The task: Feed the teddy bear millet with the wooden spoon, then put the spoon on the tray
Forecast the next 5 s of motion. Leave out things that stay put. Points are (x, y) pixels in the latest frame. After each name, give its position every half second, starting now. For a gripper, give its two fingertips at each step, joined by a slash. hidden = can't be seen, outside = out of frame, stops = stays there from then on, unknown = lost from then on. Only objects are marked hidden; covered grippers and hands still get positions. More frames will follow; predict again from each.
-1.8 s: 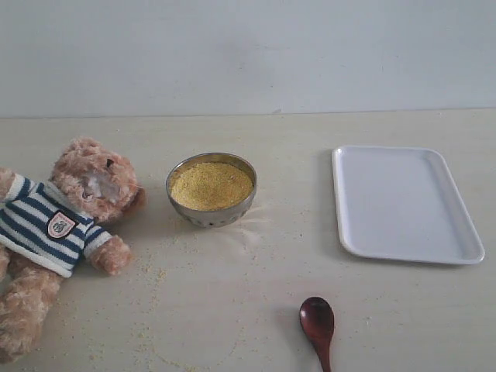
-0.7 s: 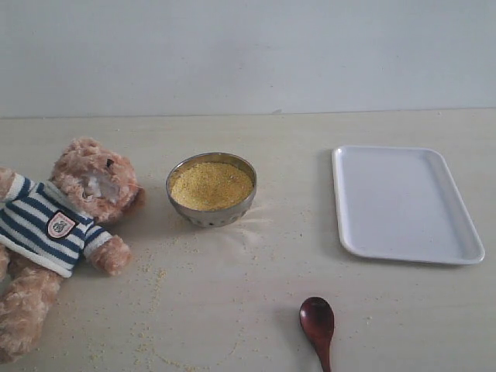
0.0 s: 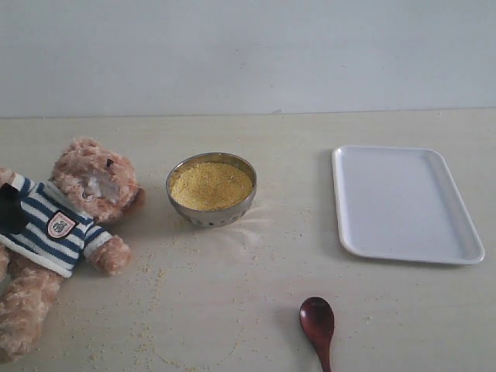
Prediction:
teddy bear in striped sweater: (56, 232) (62, 228) (65, 220) (54, 152) (68, 202) (57, 191) (68, 204) stops
robot's left gripper: outside/(28, 227) (0, 212)/(54, 241) (35, 232)/(46, 237) (22, 144)/(36, 143) (39, 197)/(52, 194) (31, 201)/(39, 194) (47, 213)/(54, 207) stops
robot's right gripper: outside outside outside outside outside outside outside outside outside outside/(430, 118) outside

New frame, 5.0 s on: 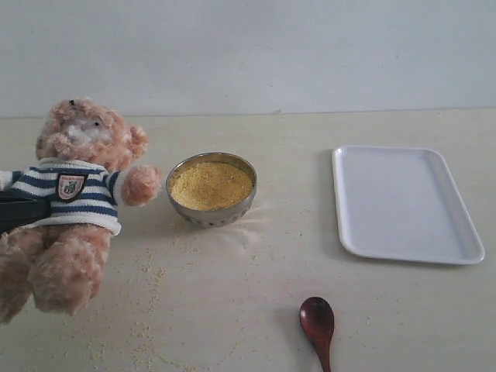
robot's right gripper: outside (337, 268)/(339, 268) (318, 337)/(320, 337) (297, 369)/(349, 346) outside outside outside outside outside outside outside

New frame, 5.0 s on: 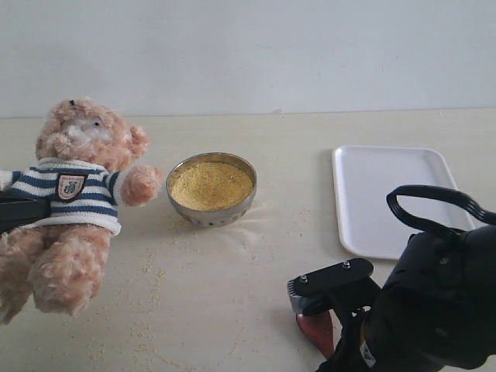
dark red wooden spoon: (324, 343) (324, 343) (324, 343) (325, 344) (350, 268) (370, 135) (383, 61) (418, 55) (407, 27) (318, 42) (275, 47)
robot's right gripper: outside outside outside outside outside (415, 102)/(423, 96) (380, 97)/(387, 92) (480, 83)/(491, 79) (401, 37)/(412, 36) (309, 65)/(318, 65) (276, 81)/(283, 76)

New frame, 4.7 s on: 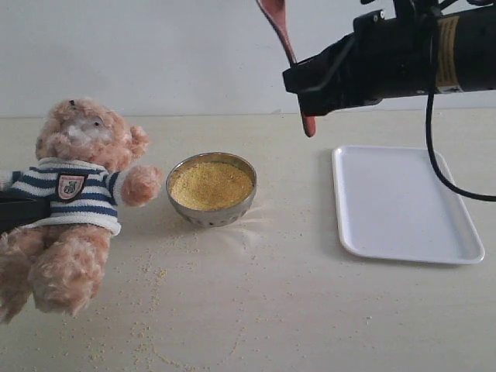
dark red wooden spoon: (288, 51) (267, 43) hidden (381, 85) (291, 51) (250, 94) (249, 144) (255, 157) (260, 139) (275, 68) (197, 70)
robot's left gripper: (47, 213)/(54, 207) (47, 213)/(54, 207) (47, 213)/(54, 207) (47, 213)/(54, 207) (47, 213)/(54, 207) (46, 207)/(53, 200) (40, 207)/(47, 200) stops
robot's right gripper: (284, 76)/(292, 71) (263, 69)/(271, 67) (395, 24)/(405, 18) (411, 98)/(417, 89) (290, 71)/(295, 63) (266, 148)/(269, 141) (274, 176)/(276, 168) (271, 171)/(273, 162) (299, 138)/(303, 131) (279, 79)/(288, 74) (189, 106)/(197, 103)

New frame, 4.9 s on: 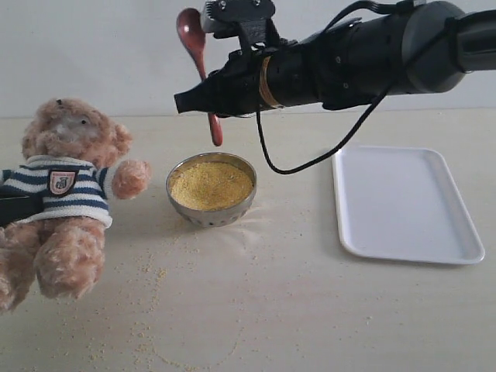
dark red wooden spoon: (200, 67) (184, 83) (180, 72) (198, 54) (218, 39) (229, 27) (202, 30) (182, 34) (193, 39) (213, 46) (270, 60)
robot's right gripper: (197, 99)/(205, 97) (193, 109)/(199, 102) (197, 90)/(200, 82) (228, 104)/(232, 97) (236, 89)/(242, 85) (269, 54)/(273, 45) (273, 53)/(277, 44) (181, 57)/(188, 50) (175, 54)/(182, 47) (238, 67)/(244, 59) (288, 82)/(294, 73)

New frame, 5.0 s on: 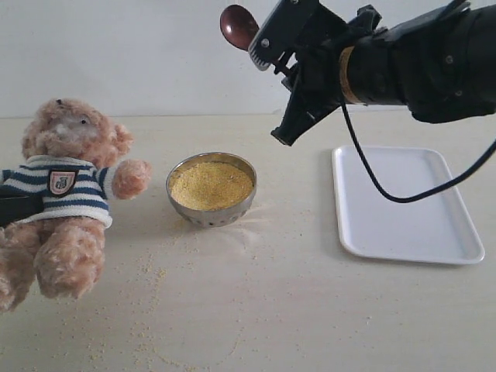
dark red wooden spoon: (270, 60) (262, 55) (259, 67) (264, 100) (275, 114) (259, 70) (253, 44) (259, 76) (266, 101) (258, 103) (278, 121)
robot's right gripper: (288, 82)/(294, 73) (285, 74)/(292, 66) (257, 75)/(266, 70) (277, 136)/(281, 127) (297, 129)/(300, 119) (251, 44)/(259, 36) (271, 76)/(277, 68) (287, 95)/(292, 87) (282, 124)/(286, 116) (273, 132)/(276, 125) (304, 149)/(307, 141)

